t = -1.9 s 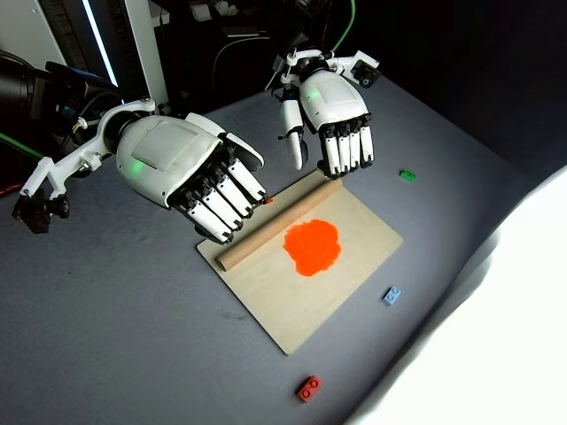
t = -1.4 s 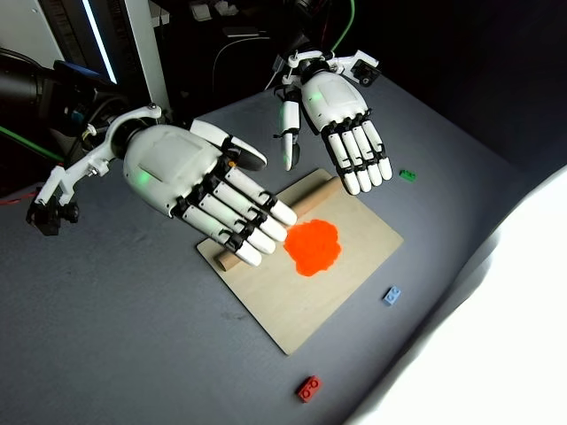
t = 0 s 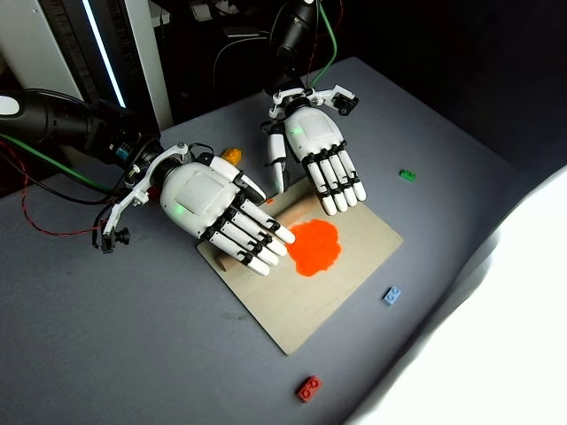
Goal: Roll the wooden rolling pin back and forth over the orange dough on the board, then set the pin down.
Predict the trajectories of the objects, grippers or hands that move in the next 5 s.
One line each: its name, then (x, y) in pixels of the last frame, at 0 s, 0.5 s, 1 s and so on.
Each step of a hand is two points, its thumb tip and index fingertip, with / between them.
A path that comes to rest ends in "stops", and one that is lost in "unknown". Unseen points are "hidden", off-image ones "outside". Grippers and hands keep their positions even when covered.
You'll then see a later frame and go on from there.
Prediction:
wooden rolling pin: (281, 223) (281, 223) (281, 223) (282, 224) (282, 225) (283, 226) (285, 229) (286, 231) (289, 234) (293, 239) (294, 241)
left robot hand: (265, 201)/(293, 240) (268, 204)/(296, 243) (271, 209)/(298, 248) (274, 215)/(303, 254) (278, 217)/(307, 256) (280, 218)/(309, 257) (282, 220)/(310, 260) (283, 221)/(311, 262) (285, 224)/(313, 265) (287, 228)/(316, 269) (289, 232)/(318, 274)
right robot hand: (281, 193)/(332, 214) (282, 197)/(332, 219) (282, 201)/(332, 222) (281, 205)/(333, 226) (283, 207)/(337, 228) (286, 210)/(341, 231) (289, 216)/(343, 237) (289, 219)/(346, 240) (295, 220)/(353, 240) (303, 223)/(363, 243) (304, 225)/(364, 244)

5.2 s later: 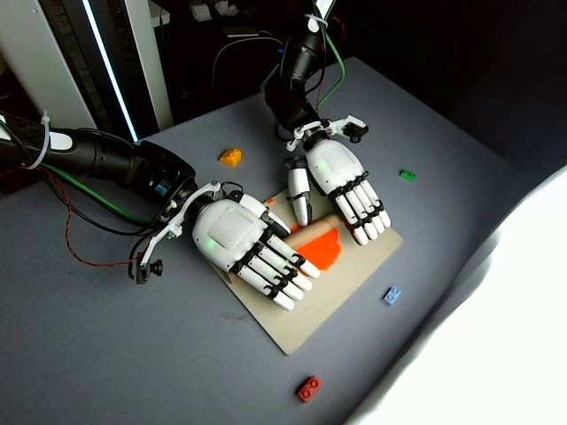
wooden rolling pin: (295, 243) (298, 248) (300, 250) (302, 254) (306, 257) (310, 260) (315, 264) (319, 268) (323, 273) (327, 277) (328, 280)
left robot hand: (290, 233)/(319, 275) (293, 238)/(323, 282) (295, 241)/(325, 286) (297, 245)/(326, 291) (300, 249)/(329, 296) (304, 253)/(333, 302) (308, 257)/(338, 307) (312, 262)/(342, 313) (316, 267)/(346, 319) (318, 271)/(350, 324) (318, 274)/(350, 328)
right robot hand: (304, 226)/(364, 244) (307, 232)/(367, 250) (308, 234)/(369, 253) (304, 237)/(365, 257) (305, 240)/(367, 261) (309, 244)/(371, 265) (315, 248)/(376, 269) (322, 251)/(380, 274) (328, 255)/(385, 278) (332, 259)/(388, 283) (334, 262)/(391, 287)

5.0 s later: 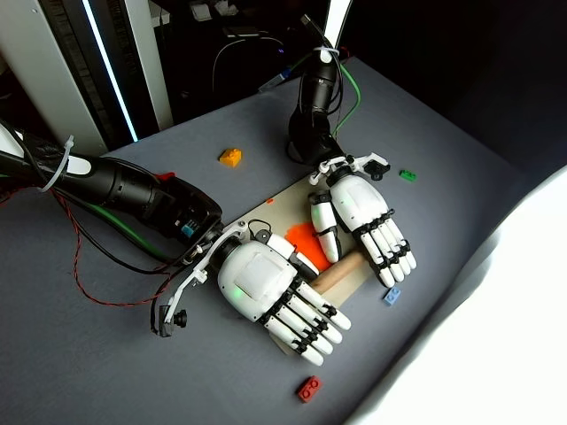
wooden rolling pin: (328, 280) (328, 284) (327, 284) (326, 284) (326, 283) (324, 282) (321, 279) (319, 274) (317, 269) (316, 266) (312, 262)
left robot hand: (318, 274)/(350, 328) (316, 277)/(348, 331) (315, 275)/(347, 329) (314, 274)/(345, 326) (313, 272)/(343, 324) (312, 267)/(338, 318) (309, 262)/(333, 311) (307, 259)/(331, 306) (305, 255)/(328, 302) (302, 252)/(325, 299) (299, 250)/(322, 298)
right robot hand: (334, 262)/(391, 287) (338, 267)/(394, 292) (339, 265)/(394, 291) (340, 264)/(394, 290) (340, 263)/(391, 290) (340, 262)/(385, 290) (339, 259)/(380, 287) (335, 251)/(375, 278) (334, 246)/(373, 273) (331, 241)/(369, 266) (327, 236)/(365, 262)

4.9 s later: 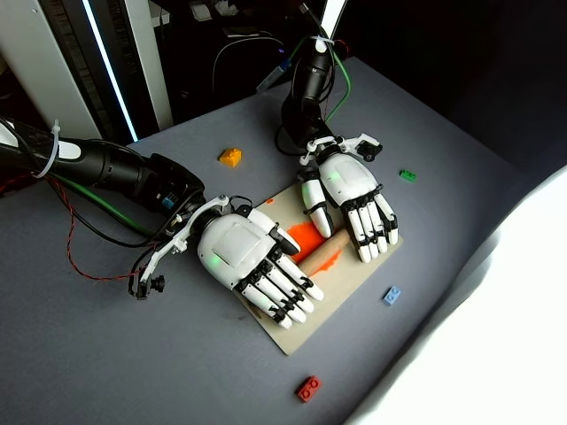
wooden rolling pin: (313, 263) (310, 259) (307, 256) (304, 254) (302, 252) (298, 250) (296, 246) (292, 243) (290, 240) (288, 238) (287, 234)
left robot hand: (299, 251)/(322, 298) (296, 250)/(318, 297) (293, 249)/(314, 296) (289, 248)/(310, 294) (286, 246)/(306, 293) (282, 244)/(301, 289) (278, 241)/(297, 286) (274, 237)/(295, 282) (274, 237)/(293, 281) (272, 236)/(292, 279) (270, 234)/(290, 277)
right robot hand: (328, 236)/(366, 262) (324, 234)/(362, 259) (320, 230)/(359, 256) (318, 227)/(357, 253) (316, 224)/(355, 251) (314, 222)/(352, 248) (311, 219)/(348, 246) (309, 215)/(346, 243) (306, 211)/(342, 239) (303, 208)/(339, 235) (302, 205)/(337, 232)

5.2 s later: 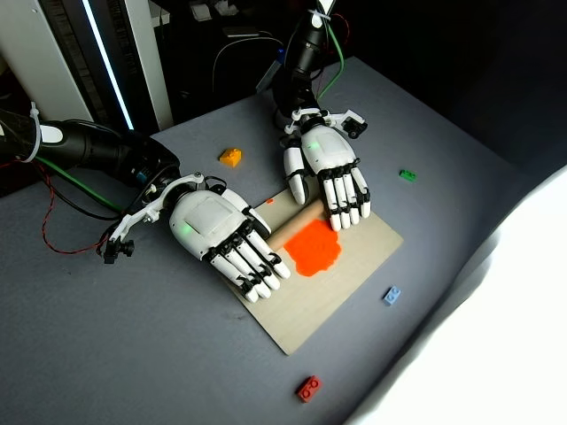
right robot hand: (301, 204)/(337, 230) (299, 201)/(334, 228) (296, 197)/(331, 225) (295, 195)/(330, 222) (293, 192)/(328, 219) (293, 191)/(326, 218) (292, 190)/(325, 217) stops

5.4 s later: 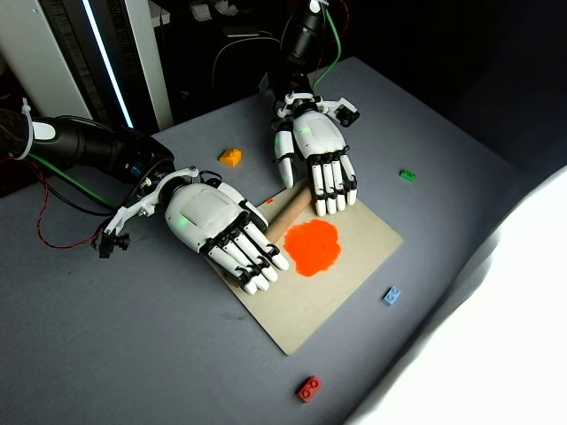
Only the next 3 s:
left robot hand: (268, 228)/(288, 268) (269, 228)/(290, 268) (268, 228)/(289, 268) (269, 227)/(291, 268) (274, 225)/(296, 268) (280, 226)/(304, 270) (285, 234)/(312, 284)
right robot hand: (290, 188)/(322, 216) (290, 189)/(321, 218) (291, 191)/(322, 221) (291, 192)/(323, 222) (295, 191)/(328, 224) (295, 190)/(326, 227) (303, 189)/(336, 231)

